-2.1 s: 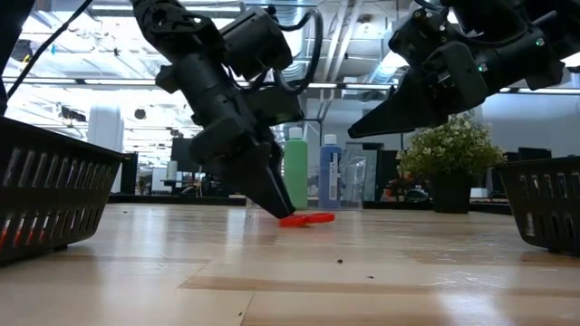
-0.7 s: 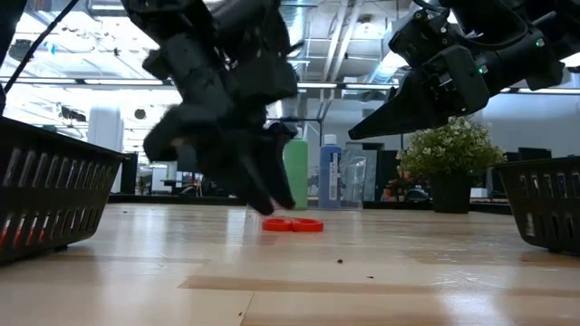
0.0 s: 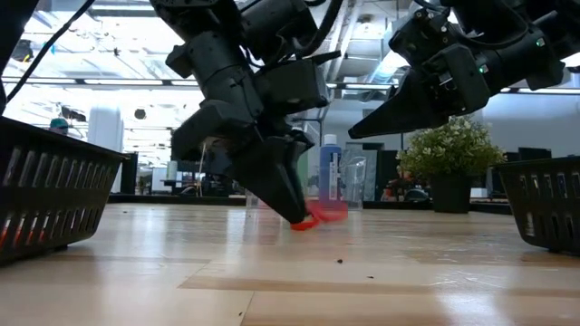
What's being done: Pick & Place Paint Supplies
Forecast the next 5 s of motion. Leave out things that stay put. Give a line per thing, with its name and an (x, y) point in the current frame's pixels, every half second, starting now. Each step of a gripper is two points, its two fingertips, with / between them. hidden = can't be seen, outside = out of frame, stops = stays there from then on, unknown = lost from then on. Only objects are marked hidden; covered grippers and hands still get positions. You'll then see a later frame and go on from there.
red-handled scissors: (315, 215) (304, 221) (303, 221) (303, 221) (295, 221) (289, 220) (287, 220) (283, 220) (279, 220) (274, 220) (272, 220)
robot's left gripper: (287, 243)/(284, 245) (284, 223)/(284, 224) (284, 225)/(279, 226) (288, 224)/(282, 227) (279, 228)/(279, 228) (289, 190)/(289, 190) (296, 196)/(286, 199) (290, 242)/(275, 248) (288, 242)/(288, 242) (292, 206)/(292, 206) (286, 217)/(279, 221)

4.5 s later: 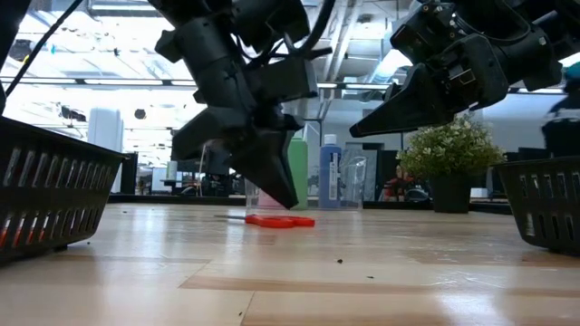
red-handled scissors: (274, 220) (272, 220) (270, 221) (274, 221) (296, 220) (305, 221) (312, 223) (322, 223) (311, 220) (302, 218) (303, 219)
robot's left gripper: (292, 206)/(292, 206) (286, 217)/(279, 221) (276, 248)/(268, 250) (281, 230)/(280, 230) (306, 123)/(306, 123) (278, 227)/(276, 229) (294, 176)/(290, 173) (289, 223)/(289, 223) (279, 226)/(280, 229) (289, 181)/(292, 181) (291, 211)/(292, 214)
robot's right gripper: (357, 129)/(353, 132) (357, 128)/(352, 131) (357, 128)/(352, 131) (359, 132)/(354, 135) (360, 131)/(355, 134) (359, 130)/(352, 135) (367, 141)/(357, 146) stops

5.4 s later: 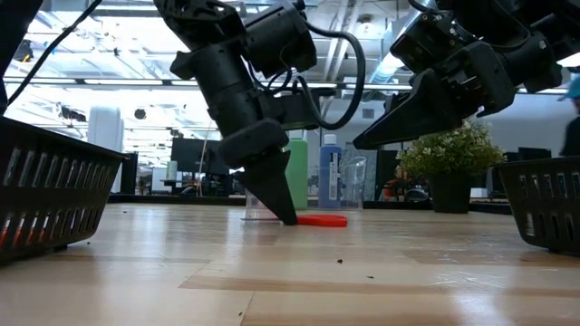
red-handled scissors: (305, 220) (315, 219) (295, 199) (244, 158) (122, 43) (11, 69) hidden hidden hidden hidden hidden
robot's left gripper: (280, 241)/(279, 248) (274, 248)/(274, 249) (269, 201)/(269, 202) (229, 164)/(229, 165) (102, 62)/(99, 60) outside outside (11, 51)/outside outside outside outside
robot's right gripper: (366, 139)/(356, 144) (367, 140)/(357, 146) (367, 141)/(357, 146) (368, 143)/(358, 148) (365, 137)/(356, 143) (359, 124)/(351, 133) (352, 109)/(345, 119) (338, 57)/(331, 71) (339, 21)/(331, 41) outside outside

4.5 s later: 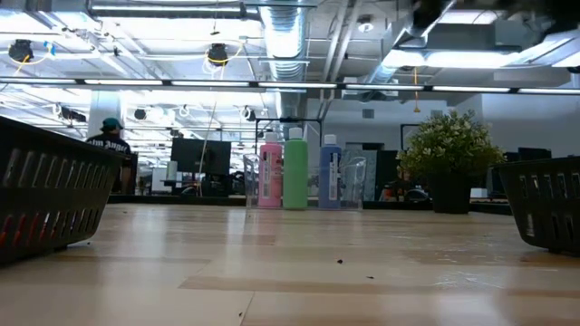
robot's left gripper: outside outside (117, 20)/(98, 5) (124, 40)/(107, 27) (126, 34)/(109, 21) (128, 29)/(110, 15) (123, 24)/(104, 10) (127, 37)/(108, 24) (131, 55)/(112, 42) (131, 58)/(112, 46) (132, 52)/(113, 40)
robot's right gripper: outside outside outside (539, 28)/(496, 46) (562, 30)/(517, 46) (532, 47)/(497, 60) (526, 49)/(493, 66) stops

